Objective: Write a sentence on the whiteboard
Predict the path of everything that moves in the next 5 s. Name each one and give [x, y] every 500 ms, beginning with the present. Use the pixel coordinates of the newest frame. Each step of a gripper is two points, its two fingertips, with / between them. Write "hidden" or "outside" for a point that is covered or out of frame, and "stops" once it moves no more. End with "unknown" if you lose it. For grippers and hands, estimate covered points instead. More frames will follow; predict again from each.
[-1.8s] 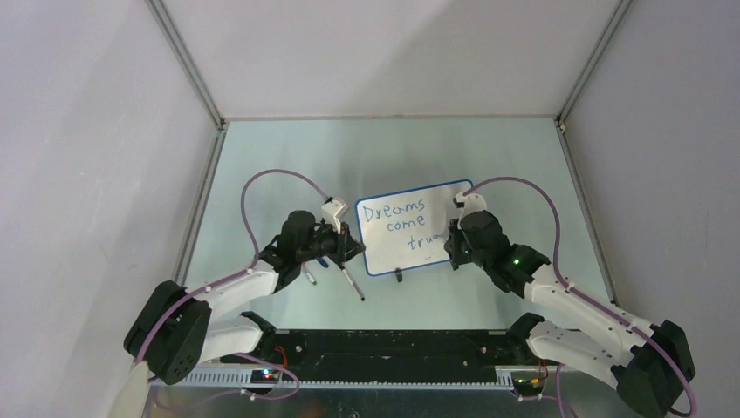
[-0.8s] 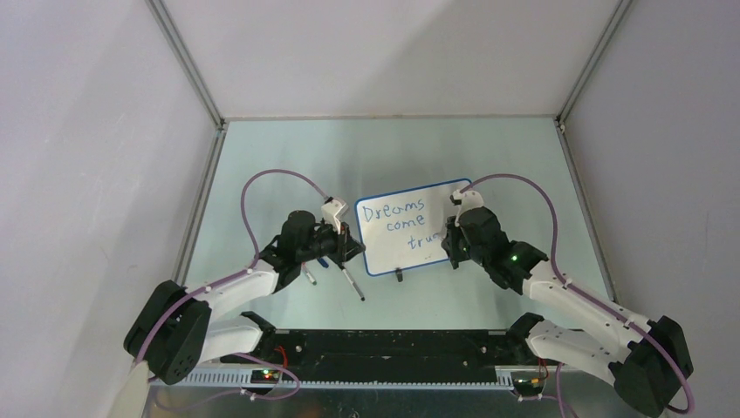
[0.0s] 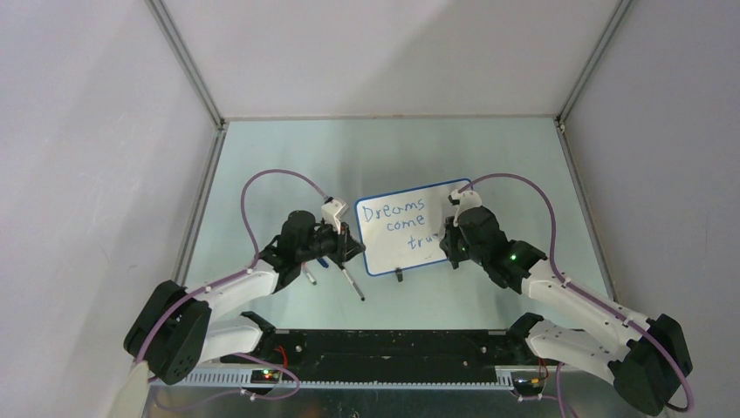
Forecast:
blue marker with white barrel: [449, 240] [449, 244] [450, 246] [453, 246] [459, 246] [467, 247] [473, 247] stops
robot's left gripper: [362, 245]/[364, 247] [362, 245]/[364, 247] [362, 245]/[364, 247] [362, 245]/[364, 247] [361, 243]/[364, 245] [337, 229]/[357, 239] [308, 237]/[331, 230] [301, 256]/[318, 240] [309, 267]/[322, 253] [317, 262]/[324, 254] [320, 261]/[320, 261]
robot's right gripper: [443, 243]/[445, 243] [444, 246]/[446, 245] [446, 249]/[448, 248] [449, 248]/[451, 247] [453, 243]/[455, 242] [458, 242]/[460, 242] stops

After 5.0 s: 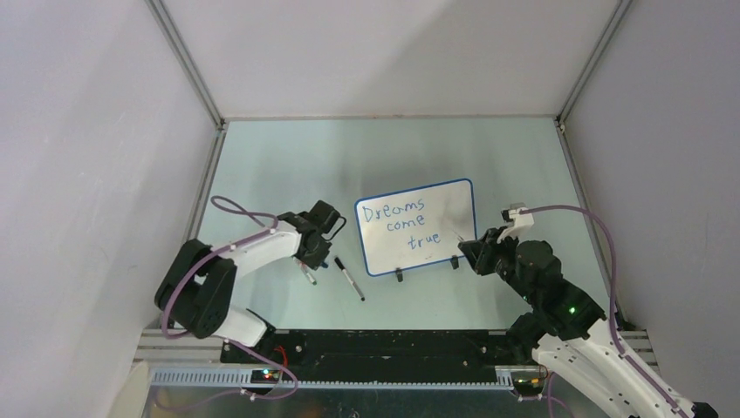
blue marker with white barrel: [473, 248] [423, 253] [386, 261] [366, 258] [365, 259] [365, 259] [365, 259] [365, 259] [362, 256] [350, 252] [338, 249]
blue marker cap: [323, 262] [324, 247] [326, 242] [333, 245] [335, 244] [336, 243] [336, 242] [337, 244] [340, 243] [332, 241] hidden
robot's left gripper: [320, 261]/[320, 261] [320, 244]/[320, 244] [322, 238]/[322, 238] [331, 242]/[331, 242] [332, 241]/[332, 241] [333, 240]/[333, 240] [334, 240]/[334, 240] [336, 241]/[336, 241] [340, 242]/[340, 242] [331, 241]/[331, 241] [331, 246]/[331, 246]
robot's right gripper: [461, 243]/[463, 243] [423, 254]/[425, 253] [381, 261]/[382, 259] [358, 255]/[360, 254] [359, 258]/[361, 256] [360, 259]/[361, 257] [359, 258]/[361, 256] [359, 257]/[361, 255] [355, 253]/[357, 252] [343, 250]/[345, 248] [338, 259]/[351, 246]

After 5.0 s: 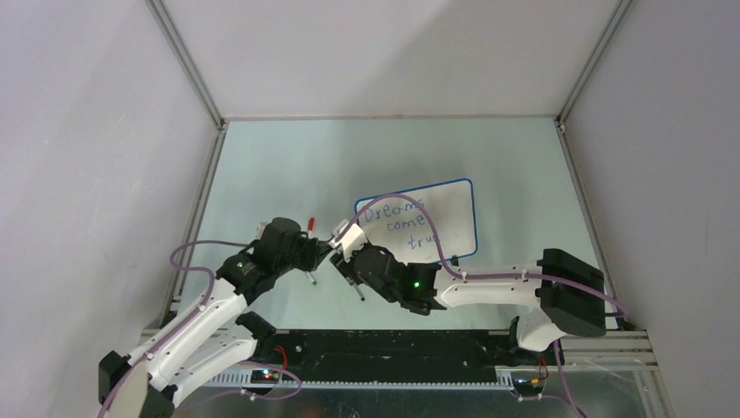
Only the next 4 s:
blue marker with white barrel: [339, 248] [329, 257] [324, 263] [330, 258] stops
robot's left gripper: [331, 245]/[331, 245] [312, 253]/[312, 253] [302, 237]/[306, 234] [299, 238]/[327, 228] [276, 231]/[306, 224] [248, 216]/[279, 208] [245, 211]/[276, 202] [240, 215]/[271, 209] [239, 207]/[270, 201]
robot's right gripper: [338, 258]/[350, 246] [350, 261]/[373, 240] [417, 242]/[441, 231] [473, 233]/[499, 236] [502, 225]/[530, 237] [502, 221]/[528, 228] [494, 199]/[525, 204] stops

